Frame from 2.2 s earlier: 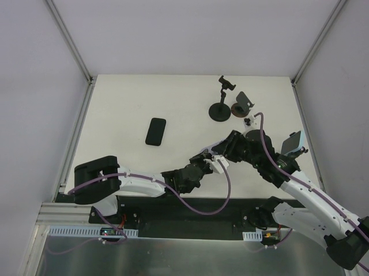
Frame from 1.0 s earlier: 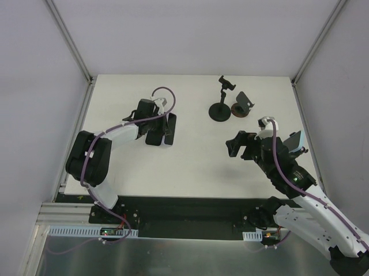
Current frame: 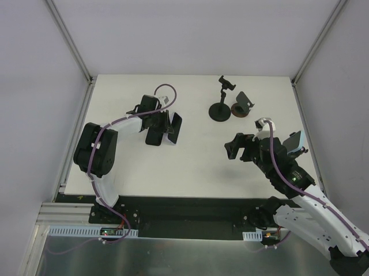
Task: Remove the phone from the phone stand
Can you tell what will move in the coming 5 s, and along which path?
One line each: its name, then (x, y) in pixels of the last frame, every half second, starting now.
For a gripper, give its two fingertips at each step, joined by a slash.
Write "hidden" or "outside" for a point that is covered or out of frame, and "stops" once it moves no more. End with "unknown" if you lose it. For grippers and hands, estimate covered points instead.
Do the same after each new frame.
robot's left gripper: (172, 132)/(174, 132) (175, 133)/(176, 133) (174, 137)/(177, 137) (167, 139)/(178, 138) (167, 137)/(182, 138) (186, 134)/(202, 139) (184, 135)/(200, 140) (183, 135)/(199, 140) (181, 132)/(197, 136) (176, 122)/(194, 126) (142, 115)/(162, 115)
robot's right gripper: (226, 144)/(246, 143) (225, 145)/(245, 143) (226, 145)/(245, 143) (227, 145)/(246, 144) (226, 146)/(245, 145) (226, 146)/(246, 145) (226, 147)/(246, 145) (226, 147)/(246, 146) (227, 147)/(247, 146) (233, 146)/(254, 145) (260, 138)/(285, 138)

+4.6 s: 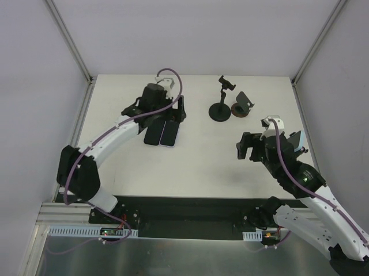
phone in light blue case: (293, 143) hidden (291, 144) (285, 145) (257, 143) (214, 144) (198, 152) stops
black clamp phone stand with round base: (290, 159) (290, 159) (289, 159) (284, 160) (256, 156) (219, 152) (200, 158) stops
robot's left gripper: (167, 113)/(186, 116) (137, 115)/(157, 117) (122, 122)/(144, 126) (122, 122)/(144, 126) (128, 124)/(149, 129) (137, 125)/(156, 133) (153, 128)/(167, 141) (168, 136)/(179, 150) (177, 147)/(187, 160) (188, 149)/(197, 164) (186, 150)/(198, 164)
robot's right gripper: (238, 144)/(260, 142) (272, 136)/(298, 139) (283, 137)/(306, 144) (290, 138)/(295, 140) (271, 137)/(272, 138) (217, 139)/(218, 139) (202, 148)/(203, 146) (201, 155)/(212, 138) (213, 158)/(227, 144) (207, 160)/(223, 149) (209, 156)/(226, 146)

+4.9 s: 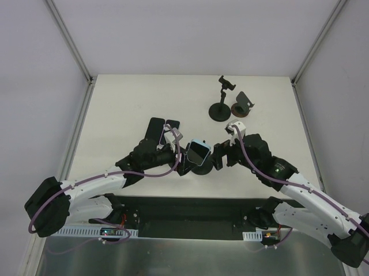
phone in light blue case: (198, 152) (203, 154) (205, 155) (208, 154) (212, 153) (212, 153) (212, 155) (212, 154) (215, 150) stops
robot's left gripper: (186, 151)/(198, 164) (183, 147)/(201, 159) (186, 148)/(203, 161) (197, 157)/(210, 172) (206, 163)/(215, 180) (195, 151)/(206, 167) (182, 146)/(196, 159) (189, 146)/(202, 159) (194, 146)/(205, 159) (198, 147)/(207, 159) (204, 147)/(211, 156)
robot's right gripper: (209, 156)/(225, 147) (216, 151)/(234, 143) (220, 152)/(238, 143) (215, 154)/(232, 145) (221, 148)/(240, 141) (217, 147)/(235, 138) (204, 153)/(222, 144) (204, 149)/(220, 143) (212, 146)/(215, 144) stops

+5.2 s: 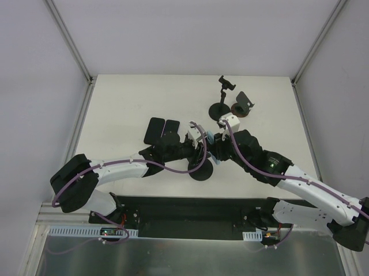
phone in light blue case: (213, 148) (214, 148) (213, 148) (212, 149) (212, 152) (213, 154) (214, 154) (210, 152) (210, 146) (219, 143) (238, 139)
black clamp phone stand with round base: (202, 162) (202, 162) (202, 162) (201, 163) (200, 166) (202, 170) (203, 171) (200, 169) (199, 163) (199, 158) (196, 150)
robot's left gripper: (208, 150)/(211, 154) (208, 151)/(211, 155) (207, 150)/(210, 154) (203, 149)/(207, 152) (200, 152)/(205, 156) (203, 155)/(207, 158) (204, 155)/(208, 158) (199, 154)/(203, 157) (197, 148)/(201, 150) (200, 145)/(204, 148) (184, 138)/(189, 140)
robot's right gripper: (212, 145)/(216, 143) (209, 141)/(216, 138) (209, 141)/(213, 139) (210, 142)/(211, 141) (209, 146)/(211, 145) (214, 146)/(216, 146) (215, 146)/(217, 145) (207, 147)/(209, 146) (210, 146)/(211, 145) (216, 146)/(218, 145) (238, 141)/(240, 141)

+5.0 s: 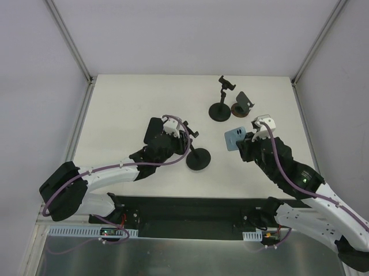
phone in light blue case: (238, 139) (241, 139) (249, 141) (254, 141) (251, 142) (248, 142) (236, 145) (224, 147) (223, 147) (220, 147) (197, 138)
black clamp phone stand with round base: (196, 150) (193, 149) (195, 141) (213, 127) (216, 125) (219, 123) stops
robot's left gripper: (184, 138)/(189, 140) (182, 139)/(187, 141) (195, 128)/(199, 130) (218, 115)/(222, 118) (218, 109)/(229, 115) (202, 103)/(219, 115) (203, 135)/(215, 156) (211, 143)/(223, 162) (212, 143)/(220, 152) (215, 150)/(216, 151) (190, 141)/(191, 142)
robot's right gripper: (238, 141)/(240, 141) (242, 142)/(244, 141) (249, 144)/(251, 144) (255, 143)/(257, 143) (256, 144)/(258, 143) (254, 145)/(256, 144) (236, 148)/(238, 148) (224, 150)/(226, 150) (222, 149)/(224, 149) (222, 144)/(234, 147) (236, 141)/(253, 143)

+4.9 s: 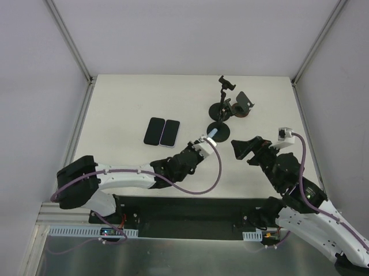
phone in light blue case: (208, 140) (148, 129) (139, 125) (136, 126) (135, 129) (134, 130) (134, 130) (140, 130) (144, 130) stops
robot's left gripper: (198, 145)/(199, 145) (146, 133)/(147, 133) (132, 124)/(133, 124) (138, 130)/(140, 130) (129, 132)/(139, 131) (122, 131)/(138, 129) (127, 132)/(137, 130) (134, 131)/(142, 130) (139, 132)/(150, 131) (127, 116)/(145, 116) (89, 120)/(115, 120)
robot's right gripper: (233, 140)/(249, 143) (242, 142)/(261, 144) (244, 146)/(264, 146) (242, 147)/(263, 148) (241, 149)/(261, 149) (240, 150)/(261, 150) (240, 151)/(261, 150) (239, 151)/(259, 151) (239, 151)/(259, 151) (250, 148)/(272, 149) (266, 141)/(291, 144)

